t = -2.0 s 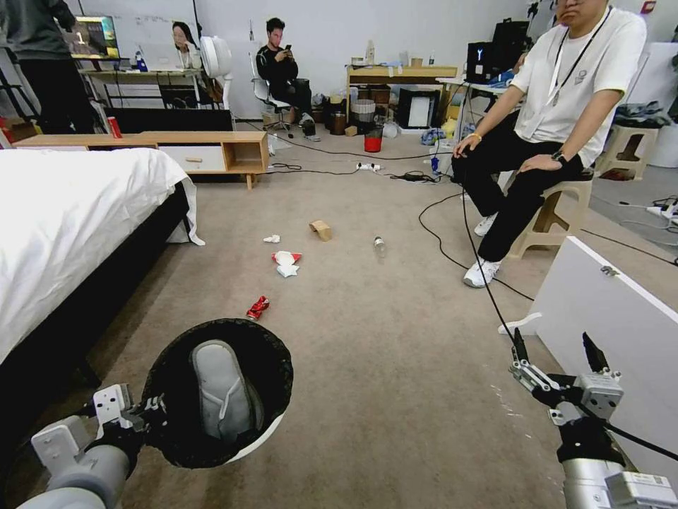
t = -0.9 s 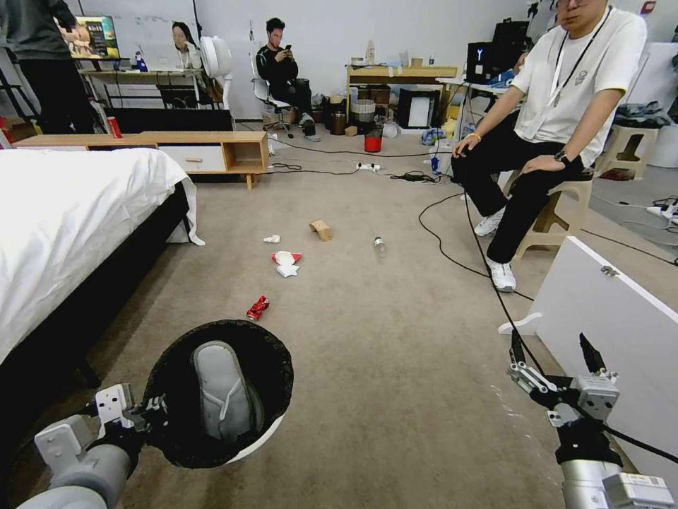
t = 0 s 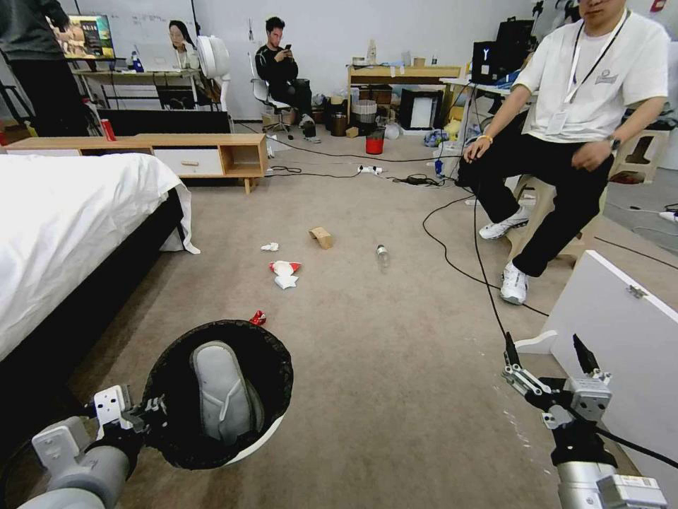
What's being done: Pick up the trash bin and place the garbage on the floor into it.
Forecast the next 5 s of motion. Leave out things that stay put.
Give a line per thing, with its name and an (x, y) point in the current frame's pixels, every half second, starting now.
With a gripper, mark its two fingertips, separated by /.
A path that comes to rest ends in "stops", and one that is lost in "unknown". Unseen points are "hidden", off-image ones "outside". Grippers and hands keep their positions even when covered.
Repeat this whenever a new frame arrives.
trash bin with black liner: (218, 394) (218, 394) (220, 394) (221, 394) (221, 394) (221, 394) (224, 400) (230, 410) stops
crushed red can: (255, 321) hidden hidden hidden (286, 341) (333, 341) (358, 341) (359, 341) stops
left gripper: (169, 411)/(159, 422) (169, 411)/(159, 422) (171, 411)/(160, 422) (172, 411)/(162, 422) (172, 411)/(161, 422) (172, 412)/(162, 423) (175, 417)/(164, 428) (179, 423)/(169, 434) stops

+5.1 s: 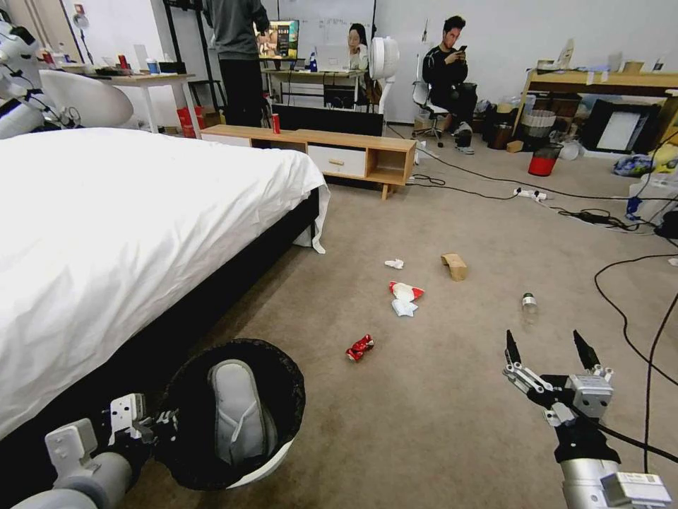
trash bin with black liner: (231, 414) (230, 414) (230, 414) (231, 415) (232, 416) (234, 417) (235, 419) (236, 420) (236, 421) (235, 424) (233, 428)
crushed red can: (359, 348) (361, 358) (361, 370) (364, 390) (367, 421) (369, 456) (372, 479) stops
right gripper: (507, 330)/(574, 330) (507, 331)/(574, 331) (507, 331)/(573, 331) (507, 331)/(574, 331) (507, 332)/(574, 332) (507, 333)/(574, 333) (508, 333)/(575, 333) (509, 332)/(576, 332) (508, 346)/(574, 343) (500, 379)/(558, 368) (482, 414)/(528, 390)

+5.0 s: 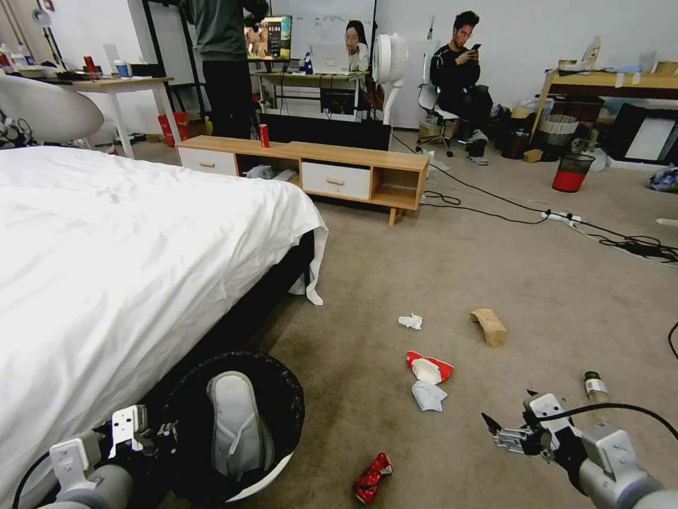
trash bin with black liner: (233, 428) (228, 432) (224, 435) (219, 438) stops
left gripper: (181, 436)/(171, 446) (177, 440)/(166, 451) (173, 444)/(162, 455) (168, 449)/(158, 459) stops
right gripper: (482, 414)/(528, 390) (447, 413)/(485, 384) (413, 413)/(442, 378) (378, 412)/(399, 372) (378, 447)/(400, 407) (400, 460)/(428, 425) (401, 470)/(428, 435) (393, 476)/(417, 447) (391, 479)/(414, 453) (388, 480)/(411, 454) (384, 482)/(407, 455)

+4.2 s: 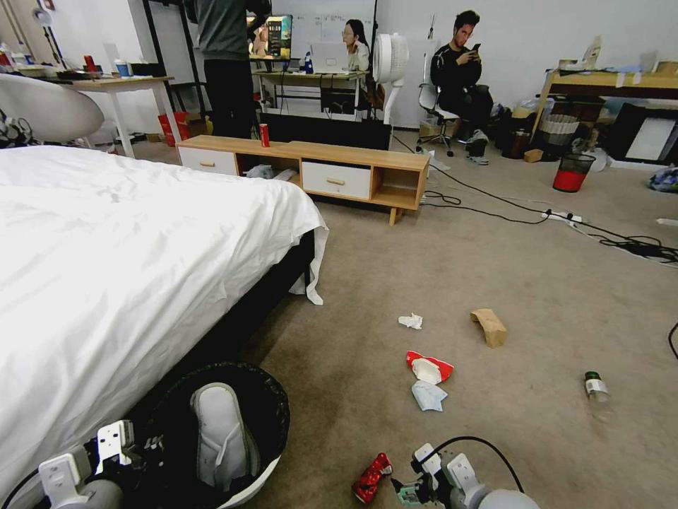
crushed red can: (372, 478) (372, 478) (372, 478) (372, 478) (372, 478) (369, 475) (362, 468) (355, 461) (355, 465) stops
right gripper: (391, 479)/(414, 454) (386, 481)/(410, 455) (382, 482)/(405, 455) (377, 484)/(400, 456) (372, 485)/(395, 456) (364, 484)/(388, 454) (351, 481)/(377, 450) (338, 477)/(366, 445) (339, 477)/(363, 446) (338, 477)/(362, 447) (340, 476)/(362, 451)

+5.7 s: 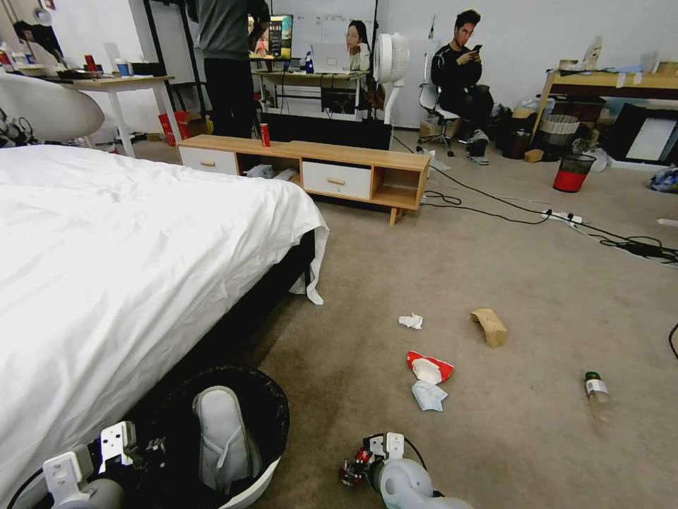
trash bin with black liner: (217, 442) (218, 443) (219, 443) (225, 441) (235, 427) (240, 420) stops
crushed red can: (356, 468) (362, 468) (368, 469) (410, 450) (425, 374) (336, 328) (276, 333) (255, 359) (248, 377) (241, 394) (230, 428)
left gripper: (168, 451)/(158, 461) (169, 451)/(159, 461) (171, 451)/(160, 461) (174, 450)/(163, 460) (184, 437)/(174, 448) (189, 429)/(178, 439) stops
right gripper: (345, 473)/(362, 457) (353, 472)/(368, 459) (361, 471)/(373, 461) (404, 453)/(416, 444) (416, 380)/(428, 367) (330, 337)/(341, 322) (271, 344)/(285, 327) (249, 367)/(268, 349) (242, 379)/(263, 359) (234, 392)/(259, 370) (232, 378)/(266, 343)

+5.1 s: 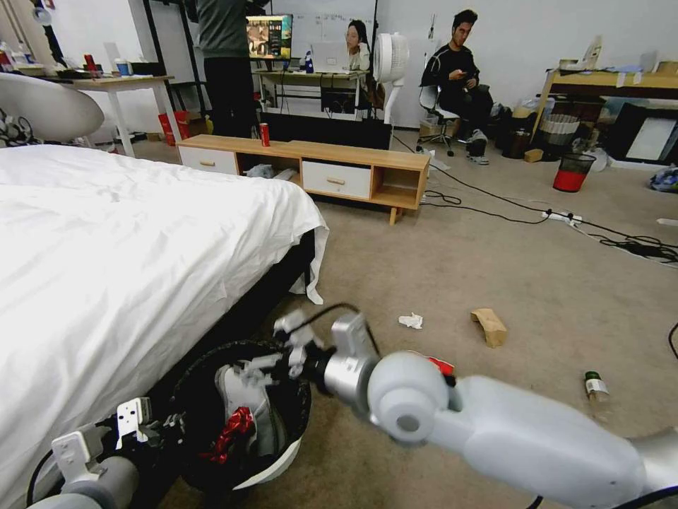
trash bin with black liner: (239, 417) (231, 418) (225, 421) (229, 425) (234, 427) (235, 428) (236, 428) (232, 428) stops
crushed red can: (228, 436) (220, 437) (214, 439) (220, 442) (226, 444) (227, 445) (228, 445) (224, 445) stops
left gripper: (188, 426)/(177, 437) (179, 429)/(169, 439) (173, 431)/(163, 442) (176, 436)/(165, 446) (182, 438)/(172, 449) (184, 439)/(173, 450) (184, 439)/(174, 450) (179, 439)/(168, 450) stops
right gripper: (232, 374)/(268, 336) (355, 255)/(409, 232) (483, 169)/(547, 163) (632, 222)/(677, 228) (621, 293)/(677, 299) (604, 301)/(677, 308) (600, 303)/(677, 311) (598, 304)/(677, 311) (597, 304)/(677, 312) (593, 304)/(675, 312) (585, 306)/(665, 311)

